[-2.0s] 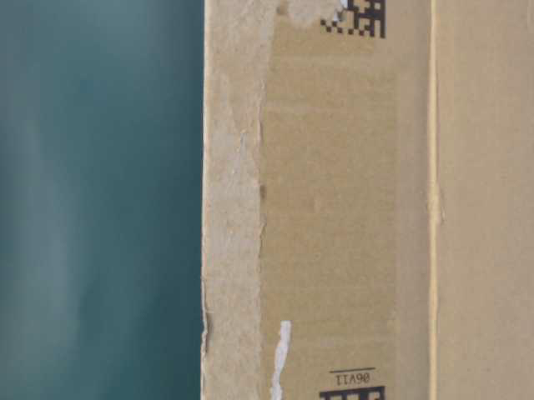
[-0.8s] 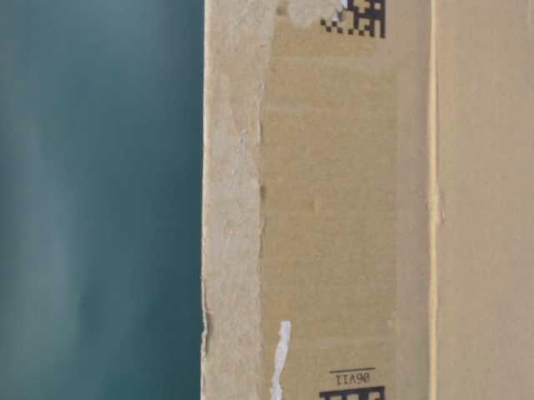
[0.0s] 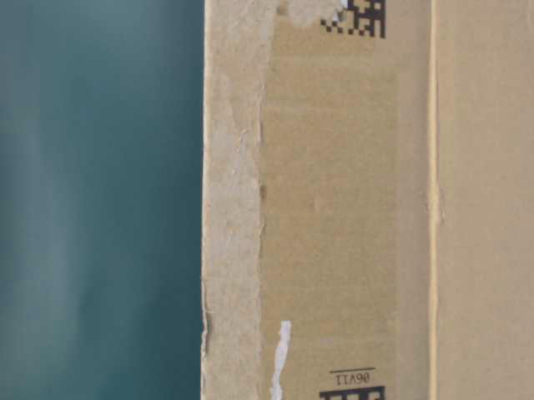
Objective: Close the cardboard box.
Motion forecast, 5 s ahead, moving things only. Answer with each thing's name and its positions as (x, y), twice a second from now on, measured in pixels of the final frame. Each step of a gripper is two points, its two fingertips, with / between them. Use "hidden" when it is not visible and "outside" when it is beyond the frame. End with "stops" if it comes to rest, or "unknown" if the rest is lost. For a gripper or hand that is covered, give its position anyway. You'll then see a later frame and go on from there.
cardboard box: (369, 200) (369, 200) (369, 200) (369, 200) (369, 200) (369, 200) (369, 200) (369, 200) (369, 200) (369, 200) (384, 200)
left gripper: outside outside outside outside (315, 218)/(315, 218) (338, 200)/(338, 200) (346, 199)/(346, 199) (351, 203)/(351, 203) (355, 208)/(355, 208) stops

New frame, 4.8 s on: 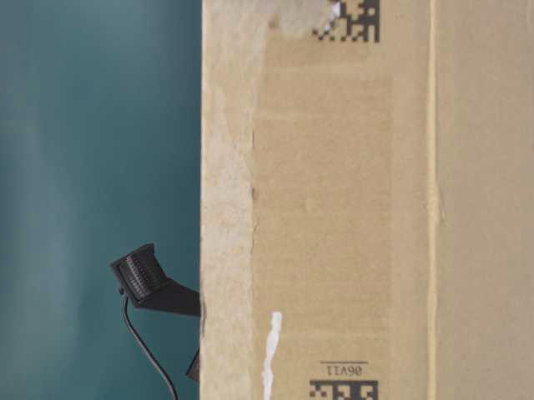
cardboard box: (369, 200) (404, 200) (403, 201) (402, 202) (401, 202) (401, 202) (403, 202) (406, 202) (412, 201) (433, 200) (433, 200)
left gripper: (355, 208)/(355, 208) (355, 208)/(355, 208) (317, 194)/(313, 192) (278, 179)/(270, 175) (266, 201)/(260, 197) (255, 224)/(251, 220) (267, 244)/(262, 241) (280, 265)/(275, 262) (300, 285)/(295, 282) (355, 301)/(352, 297) (356, 300)/(353, 296)
right gripper: outside (302, 52)/(290, 53) (339, 59)/(329, 62) (377, 67)/(368, 70) (378, 74)/(369, 76) (378, 81)/(369, 83) (377, 81)/(368, 84) (377, 82)/(368, 84) (376, 83)/(367, 85) (372, 85)/(363, 89) (359, 93)/(350, 97)

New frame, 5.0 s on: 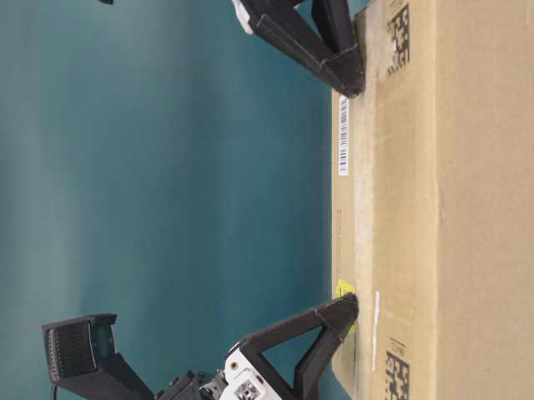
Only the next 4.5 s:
left gripper: (356, 300)/(353, 296) (361, 305)/(355, 298) (364, 332)/(356, 326) (367, 359)/(357, 354) (360, 358)/(350, 353) stops
right gripper: (359, 93)/(350, 97) (364, 81)/(355, 84) stops

